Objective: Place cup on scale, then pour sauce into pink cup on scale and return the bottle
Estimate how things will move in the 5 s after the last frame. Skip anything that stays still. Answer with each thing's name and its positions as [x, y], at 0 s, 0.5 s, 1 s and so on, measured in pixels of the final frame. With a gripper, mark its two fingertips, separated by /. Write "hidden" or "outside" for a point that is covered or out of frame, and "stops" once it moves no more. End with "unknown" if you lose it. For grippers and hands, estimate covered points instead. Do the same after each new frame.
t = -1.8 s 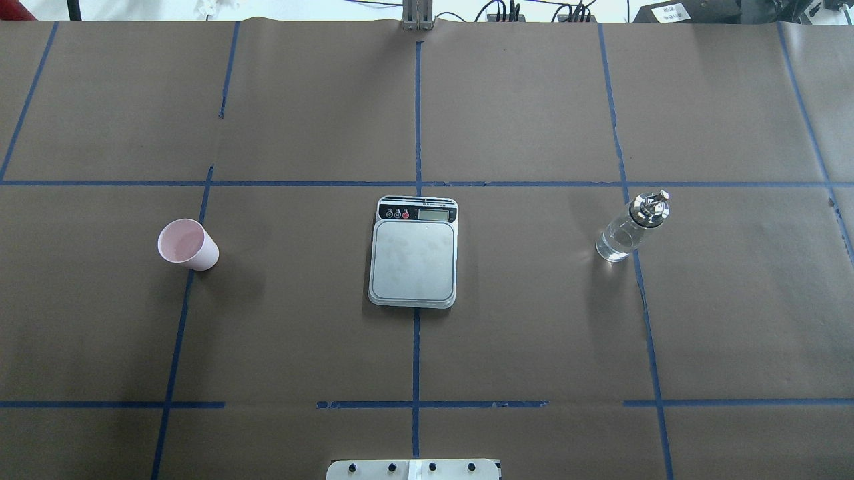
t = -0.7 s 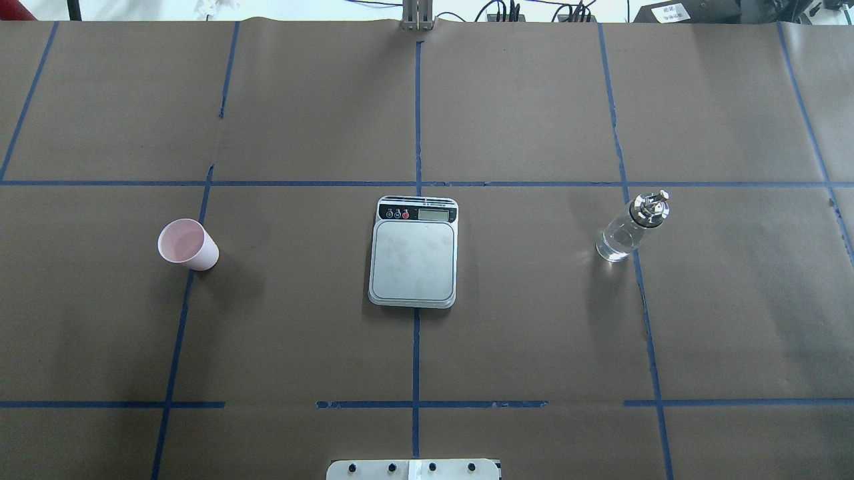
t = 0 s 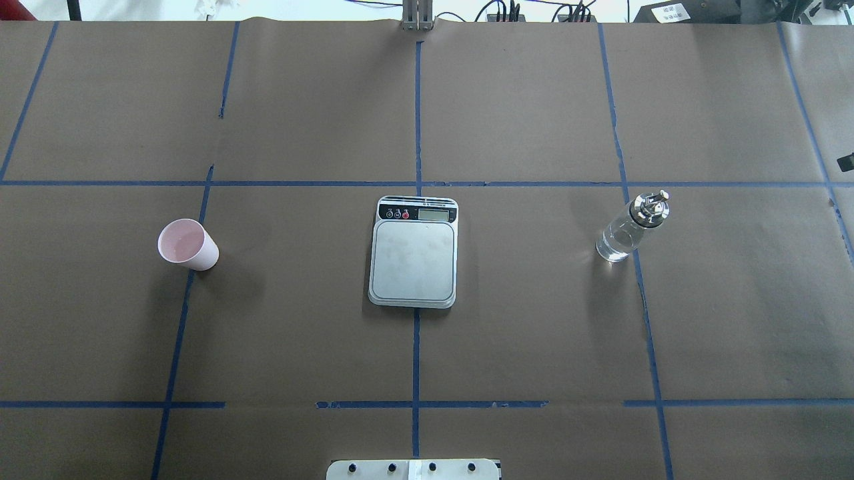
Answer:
pink cup: [188, 245] [188, 245] [188, 245] [188, 245] [188, 245] [188, 245] [188, 245] [194, 242] [207, 234] [290, 220] [386, 207]
robot's left gripper: outside outside outside/[17, 157] [83, 197]/[117, 198] [141, 230]/[170, 230] [149, 232]/[171, 232] [156, 236]/[172, 236] [163, 239]/[172, 239] [177, 232]/[179, 232] [256, 207]/[258, 206] [367, 202]/[368, 201]
robot's right gripper: [840, 161]/outside [832, 142]/outside [834, 146]/outside stops

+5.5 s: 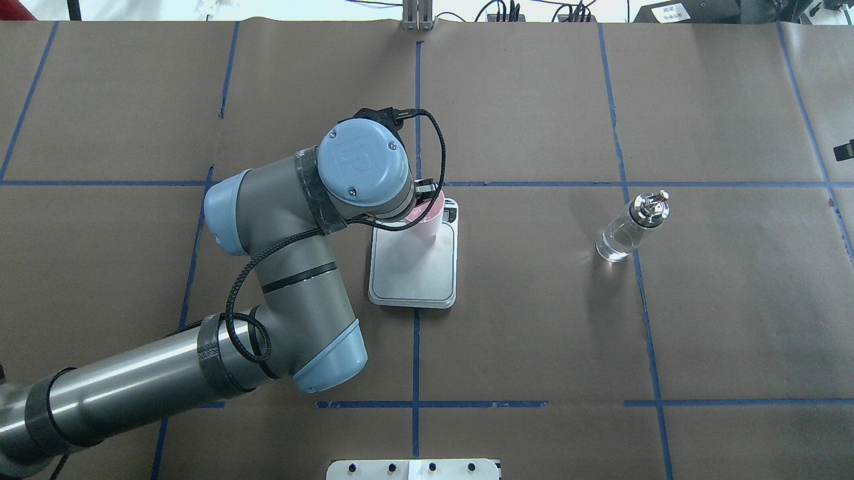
pink cup: [422, 212] [415, 222] [414, 240] [416, 252] stops
robot's left gripper: [399, 207]/[401, 207] [392, 217]/[394, 216] [389, 244]/[390, 243] [388, 248]/[400, 245] [360, 247]/[414, 241] [252, 200]/[310, 212] [28, 111]/[86, 143] outside outside outside outside
robot's right gripper: [837, 151]/outside [837, 152]/outside [839, 154]/outside [839, 155]/outside [839, 155]/outside [838, 151]/outside [817, 138]/outside [734, 157]/[784, 160] [655, 229]/[714, 231] [618, 284]/[677, 282] [597, 277]/[650, 274]

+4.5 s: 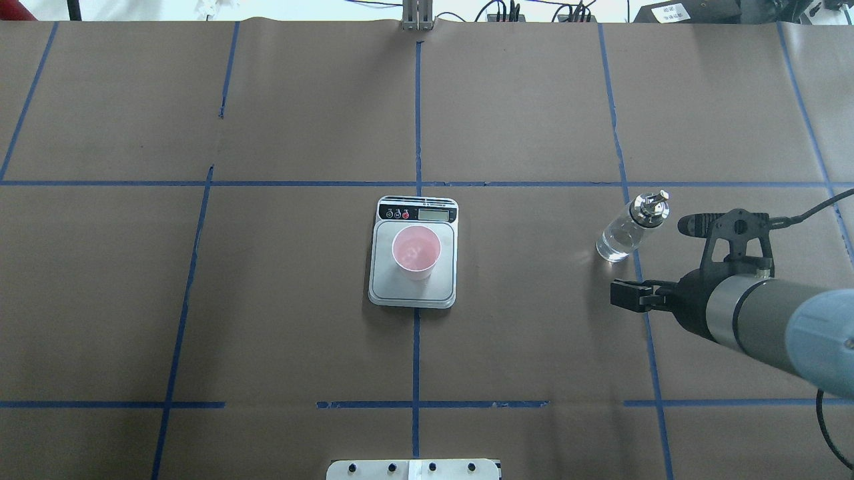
clear glass bottle with metal spout: [631, 228] [631, 228] [631, 228] [631, 228] [631, 228] [631, 228] [631, 228] [631, 228] [627, 216] [619, 197] [593, 191]
robot's right gripper: [616, 284]/[676, 282] [597, 277]/[649, 274] [601, 260]/[652, 257] [607, 240]/[659, 238] [611, 224]/[664, 222] [606, 221]/[658, 219] [606, 223]/[657, 221] [603, 223]/[652, 221] [604, 216]/[640, 215] [598, 197]/[636, 190] [580, 171]/[618, 156]

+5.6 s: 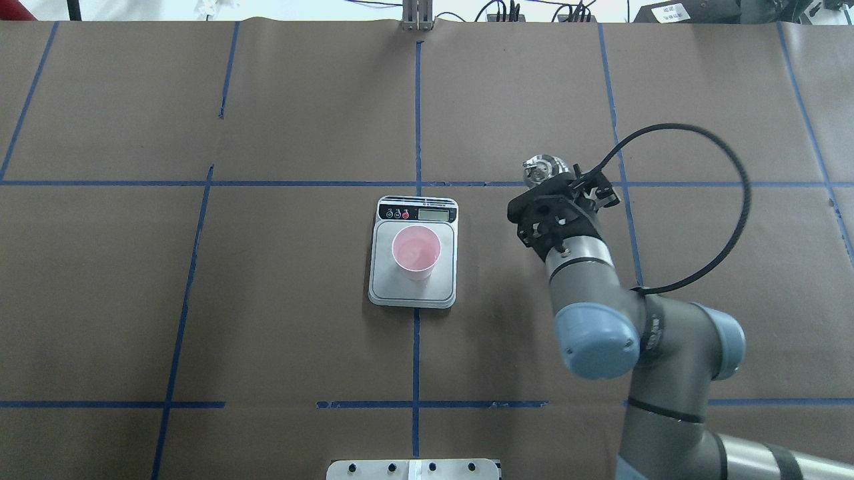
clear glass bottle with metal spout: [550, 191] [517, 205] [511, 207] [510, 199] [510, 193] stops
robot's right gripper: [538, 186]/[574, 167] [509, 205]/[529, 182] [507, 205]/[516, 182] [510, 198]/[515, 175] [509, 190]/[509, 168] [512, 185]/[507, 163] stops

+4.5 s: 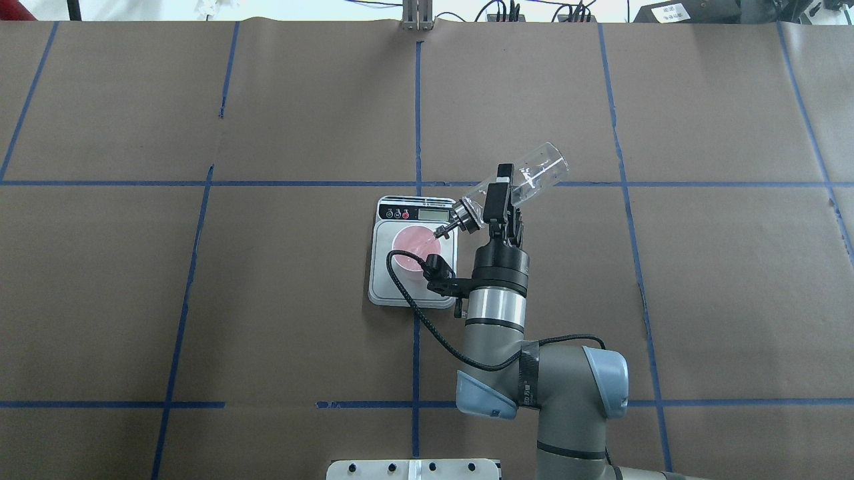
clear glass bottle with metal spout: [510, 188] [510, 188] [510, 187] [507, 184] [496, 194] [499, 203] [532, 212] [571, 219] [617, 222] [631, 228] [631, 231]
robot's right gripper: [513, 183]/[506, 162] [513, 183]/[506, 162] [512, 182]/[506, 161] [507, 181]/[507, 159] [492, 189]/[509, 166] [473, 197]/[508, 180] [486, 204]/[524, 192] [551, 209]/[589, 200] [587, 214]/[623, 213] [605, 221]/[642, 219] [608, 224]/[644, 220]

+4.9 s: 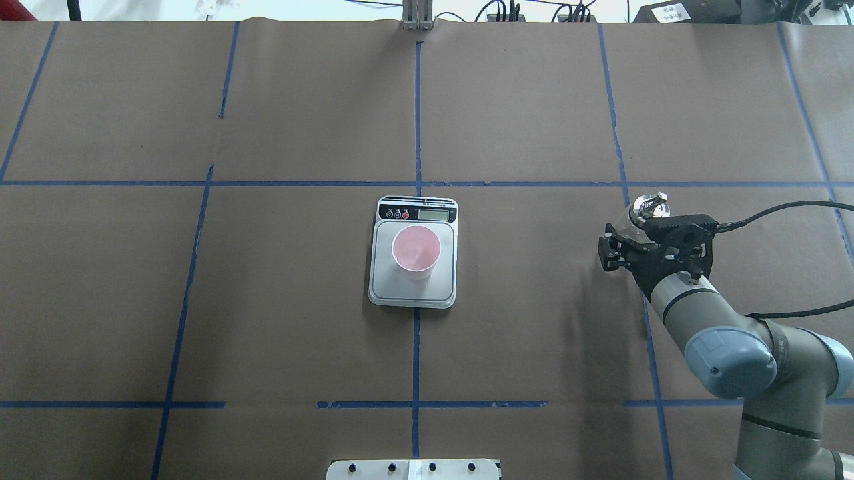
robot's right gripper: [608, 223]/[644, 220] [607, 224]/[643, 221] [605, 224]/[645, 221] [601, 226]/[653, 222] [606, 228]/[658, 225] [603, 253]/[654, 247] [623, 268]/[675, 260] [679, 243]/[729, 230] [801, 203]/[849, 184] outside outside

